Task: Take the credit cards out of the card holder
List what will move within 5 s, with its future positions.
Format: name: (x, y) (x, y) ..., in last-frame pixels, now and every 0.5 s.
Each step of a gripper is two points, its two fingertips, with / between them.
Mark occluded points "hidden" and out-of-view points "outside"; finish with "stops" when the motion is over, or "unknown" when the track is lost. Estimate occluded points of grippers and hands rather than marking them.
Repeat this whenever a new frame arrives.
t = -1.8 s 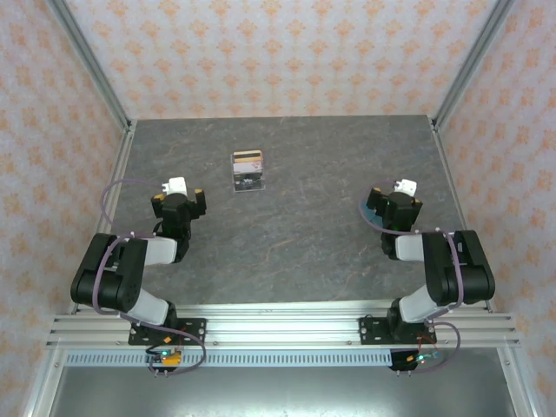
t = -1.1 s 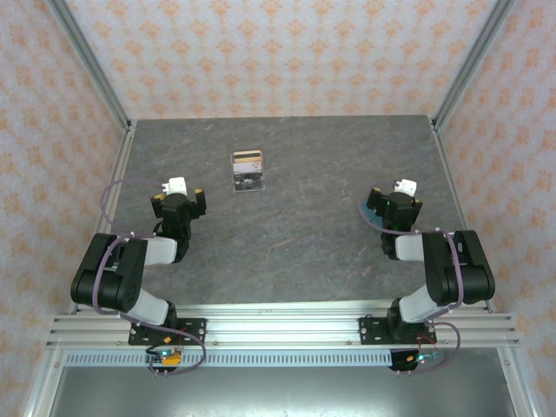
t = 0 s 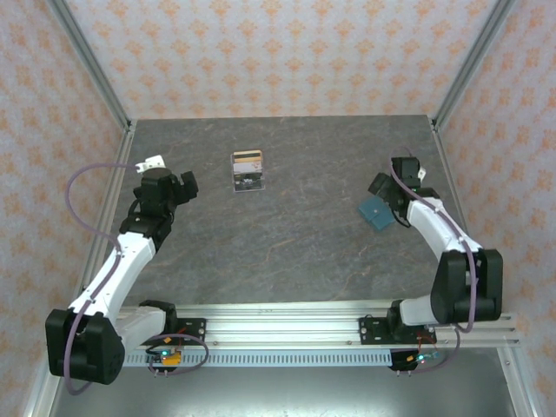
teal card holder wallet: (377, 213) (377, 213) (353, 219) (309, 226) (309, 226) (309, 226) (307, 229) (301, 233) stops
robot's left gripper: (152, 186)/(184, 176) (161, 188)/(193, 179) (173, 190)/(203, 180) (195, 194)/(223, 184) (253, 195)/(276, 191) (296, 197)/(312, 196) (295, 215)/(305, 214) (287, 233)/(296, 232) (280, 228)/(292, 225) (282, 231)/(294, 227) (289, 231)/(298, 226)
robot's right gripper: (381, 186)/(405, 201) (372, 193)/(391, 206) (341, 201)/(359, 208) (298, 209)/(316, 211) (325, 229)/(331, 232) (323, 232)/(325, 233) (323, 233)/(324, 234) (314, 223)/(315, 224) (312, 223)/(318, 226) (311, 231)/(315, 233) (311, 231)/(315, 233)

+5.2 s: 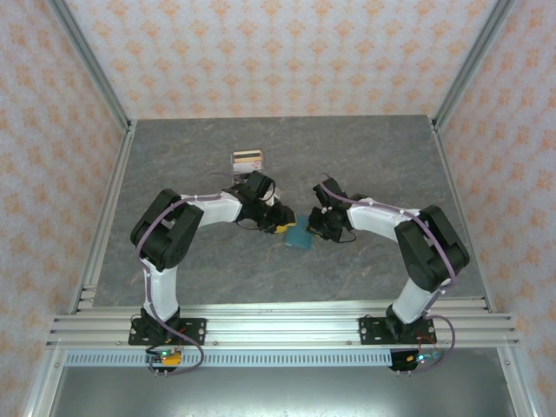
teal card holder wallet: (299, 232) (300, 228) (300, 227) (300, 227) (298, 228) (294, 230) (294, 230) (284, 227) (270, 227) (272, 227) (281, 227)
robot's left gripper: (289, 228)/(295, 224) (291, 221)/(293, 220) (291, 221)/(291, 221) (291, 221)/(291, 221) (288, 223)/(288, 222) (267, 220)/(284, 215) (245, 218)/(274, 213) (216, 211)/(245, 201) (205, 218)/(234, 207) (237, 218)/(251, 212) (280, 216)/(285, 214)
robot's right gripper: (311, 231)/(315, 233) (305, 222)/(315, 226) (298, 222)/(309, 227) (302, 224)/(307, 226) (315, 225)/(315, 225) (317, 226)/(322, 227) (315, 228)/(316, 228) (297, 213)/(297, 213) (280, 210)/(280, 210) (302, 214)/(302, 214) (313, 215)/(314, 215)

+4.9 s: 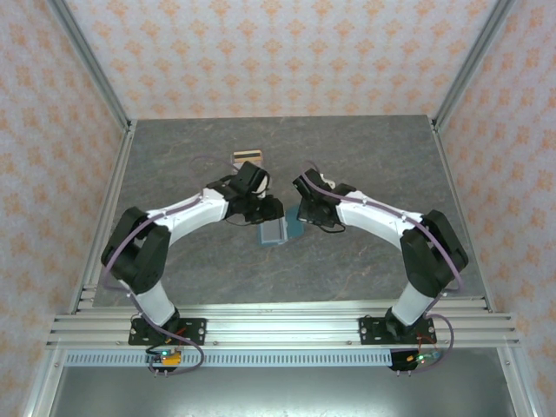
robot's left gripper: (274, 217)/(281, 215) (293, 215)/(296, 214) (296, 221)/(297, 221) (293, 218)/(298, 217) (263, 215)/(274, 210) (265, 219)/(275, 216) (268, 226)/(278, 223) (274, 228)/(283, 226) (289, 225)/(300, 222) (292, 224)/(302, 220) (260, 217)/(270, 213)
robot's right gripper: (312, 215)/(312, 215) (314, 217)/(322, 219) (311, 224)/(314, 225) (306, 231)/(307, 232) (308, 233)/(309, 233) (308, 233)/(309, 233) (308, 233)/(309, 233) (308, 233)/(309, 233) (313, 234)/(316, 235) (316, 225)/(321, 228) (290, 213)/(299, 218)

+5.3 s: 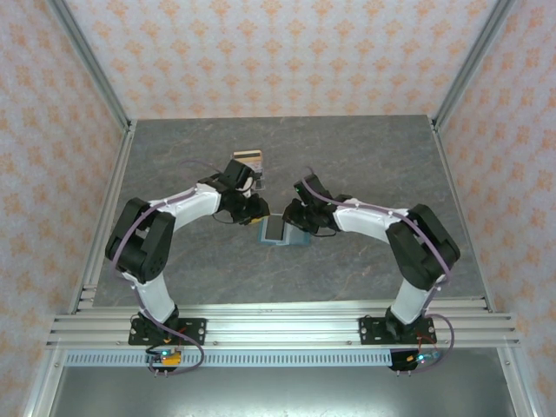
robot's left gripper: (261, 219)/(268, 216) (265, 225)/(270, 223) (265, 226)/(269, 224) (266, 225)/(269, 224) (266, 225)/(268, 224) (267, 225)/(268, 224) (265, 224)/(268, 223) (265, 222)/(268, 220) (274, 222)/(276, 222) stops

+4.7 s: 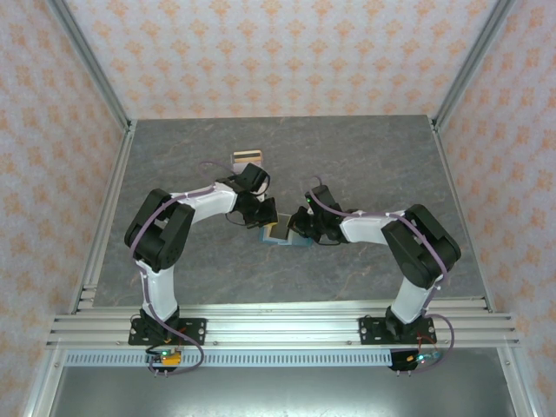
black credit card: (281, 227) (283, 226) (283, 226) (281, 226) (281, 226) (281, 225) (288, 224) (291, 209) (287, 193) (283, 190) (268, 190)
robot's left gripper: (274, 223)/(274, 223) (270, 224)/(273, 222) (268, 225)/(271, 223) (271, 223)/(273, 223) (271, 225)/(273, 224) (271, 225)/(272, 224) (269, 224)/(275, 222) (263, 215)/(281, 206) (272, 200)/(285, 186) (281, 186)/(284, 184) (270, 190)/(270, 190)
robot's right gripper: (290, 225)/(291, 226) (293, 224)/(293, 224) (293, 224)/(296, 226) (292, 223)/(296, 226) (290, 224)/(294, 227) (288, 224)/(290, 226) (295, 221)/(296, 221) (299, 210)/(299, 210) (294, 187)/(294, 187) (295, 186)/(295, 186) (299, 188)/(312, 200)

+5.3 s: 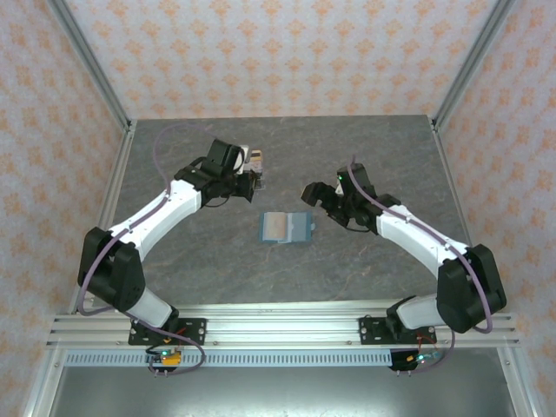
black credit card: (248, 189) (248, 177) (249, 168) (249, 166) (247, 169) (248, 173) (249, 181) stops
robot's left gripper: (250, 184)/(250, 184) (249, 166)/(249, 166) (251, 160)/(251, 161) (253, 166)/(253, 166) (248, 170)/(249, 170) (250, 172)/(250, 172) (248, 165)/(250, 172) (229, 147)/(238, 153) (212, 190)/(227, 190) (238, 207)/(253, 201) (262, 223)/(272, 219)
robot's right gripper: (305, 197)/(327, 211) (304, 196)/(329, 208) (304, 194)/(328, 207) (304, 185)/(327, 198) (301, 181)/(322, 196) (298, 182)/(319, 197) (297, 181)/(318, 196) (282, 201)/(303, 208) (279, 222)/(295, 225) (283, 226)/(296, 228) (287, 227)/(296, 228)

